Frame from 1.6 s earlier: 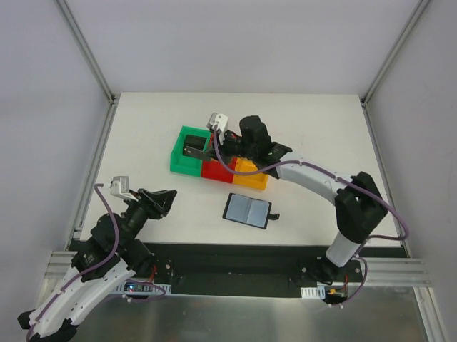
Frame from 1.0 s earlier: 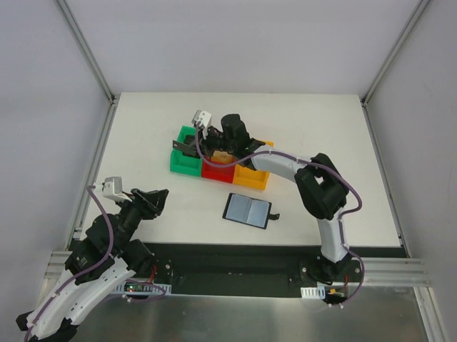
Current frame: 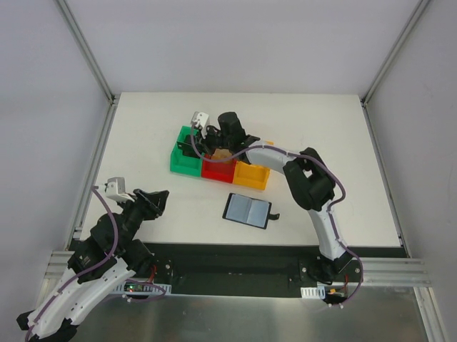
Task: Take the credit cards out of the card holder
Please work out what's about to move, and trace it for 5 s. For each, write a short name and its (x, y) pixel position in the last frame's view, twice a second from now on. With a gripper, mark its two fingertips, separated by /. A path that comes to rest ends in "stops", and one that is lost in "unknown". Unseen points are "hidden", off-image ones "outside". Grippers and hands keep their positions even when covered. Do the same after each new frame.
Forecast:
black credit card: (186, 149) (188, 150) (189, 150) (190, 150) (191, 152) (189, 160) stops
robot's left gripper: (158, 191)/(166, 190) (157, 191)/(166, 190) (157, 191)/(166, 190) (157, 191)/(166, 190) (158, 191)/(166, 190) (158, 192)/(166, 190) (158, 192)/(168, 191) (158, 193)/(173, 191) (193, 199)/(207, 199) (220, 212)/(230, 213) (231, 207)/(238, 208)
robot's right gripper: (193, 146)/(193, 146) (194, 147)/(194, 147) (194, 146)/(194, 146) (194, 146)/(194, 146) (195, 147)/(195, 147) (196, 147)/(196, 147) (194, 147)/(195, 145) (207, 141)/(210, 136) (242, 187)/(260, 175) (262, 209)/(280, 206) (265, 212)/(273, 211)

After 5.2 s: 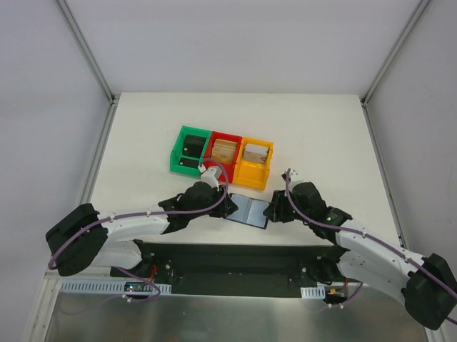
robot's right gripper: (264, 212)/(272, 210) (260, 211)/(268, 209) (259, 214)/(268, 212) (264, 215)/(265, 214) (262, 216)/(270, 214) (268, 218)/(283, 217) (264, 220)/(273, 221) (272, 220)/(272, 220) (273, 217)/(273, 217) stops

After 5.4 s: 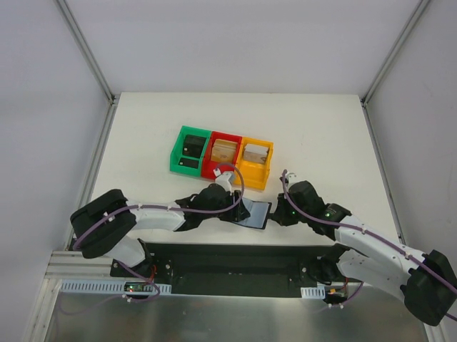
robot's left gripper: (240, 212)/(250, 214) (231, 208)/(243, 210) (231, 214)/(242, 216) (241, 216)/(250, 218) (254, 214)/(262, 217) (251, 213)/(260, 217) (243, 212)/(255, 219) (249, 210)/(262, 221) (250, 212)/(262, 223) (245, 209)/(256, 218) (236, 205)/(248, 212)

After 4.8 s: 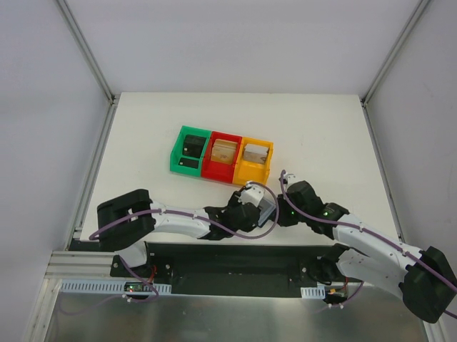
black card holder with clear sleeves: (253, 209) (256, 211) (259, 214) stops
robot's left gripper: (239, 207)/(251, 215) (233, 204)/(246, 211) (242, 207)/(255, 215) (255, 211)/(267, 221) (257, 217)/(266, 230) (256, 215)/(265, 231) (257, 211)/(266, 226) (250, 206)/(262, 218) (238, 202)/(252, 212) (249, 199)/(260, 208) (256, 208)/(264, 216)
robot's right gripper: (273, 218)/(273, 218) (274, 220)/(274, 220) (276, 219)/(276, 219) (281, 218)/(281, 218) (282, 217)/(282, 217) (282, 218)/(282, 218) (282, 218)/(282, 218) (282, 218)/(282, 218) (282, 218)/(282, 218) stops

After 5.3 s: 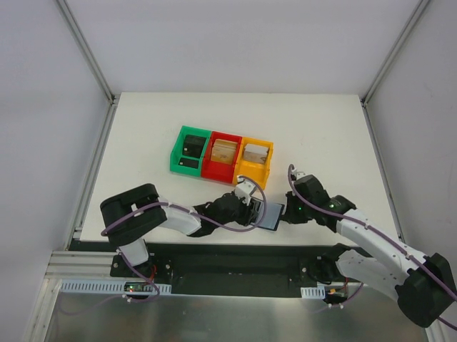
dark grey credit card: (252, 210) (247, 210) (246, 210) stops
robot's left gripper: (251, 207)/(257, 212) (238, 207)/(249, 213) (227, 198)/(241, 204) (223, 201)/(237, 207) (222, 205)/(235, 210) (224, 207)/(235, 211) (237, 212)/(238, 212) stops
robot's right gripper: (285, 218)/(285, 218) (281, 212)/(289, 212) (272, 206)/(284, 205) (270, 205)/(281, 206) (263, 202)/(274, 201) (265, 193)/(276, 191) (248, 202)/(253, 201) (245, 209)/(250, 208) (247, 213)/(251, 212) stops

